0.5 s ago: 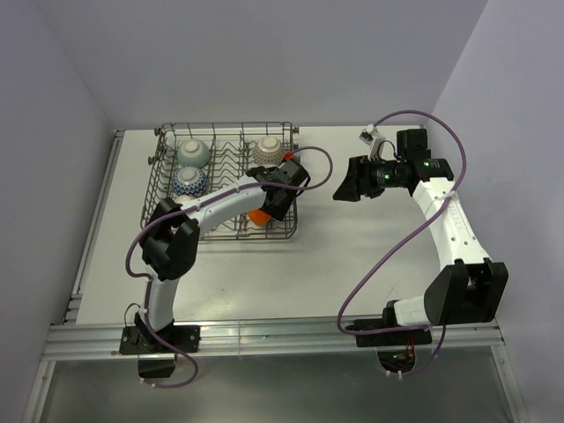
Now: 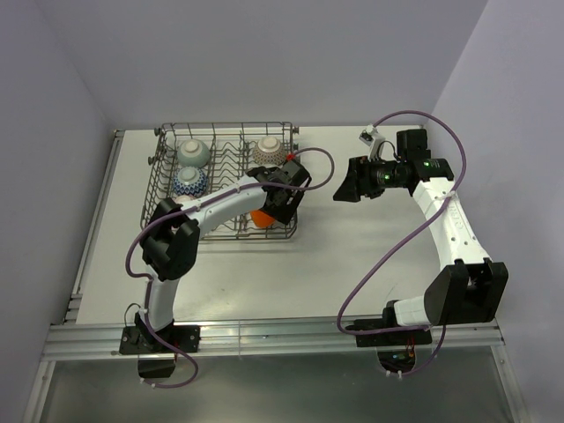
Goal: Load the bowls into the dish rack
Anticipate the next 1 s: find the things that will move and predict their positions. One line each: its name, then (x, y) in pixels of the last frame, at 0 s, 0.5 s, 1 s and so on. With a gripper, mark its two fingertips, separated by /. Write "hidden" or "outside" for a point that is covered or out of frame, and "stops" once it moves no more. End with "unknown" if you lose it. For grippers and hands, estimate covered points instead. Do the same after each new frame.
robot's left gripper: (254, 204)/(279, 218) (261, 205)/(287, 220) (253, 181)/(280, 190)

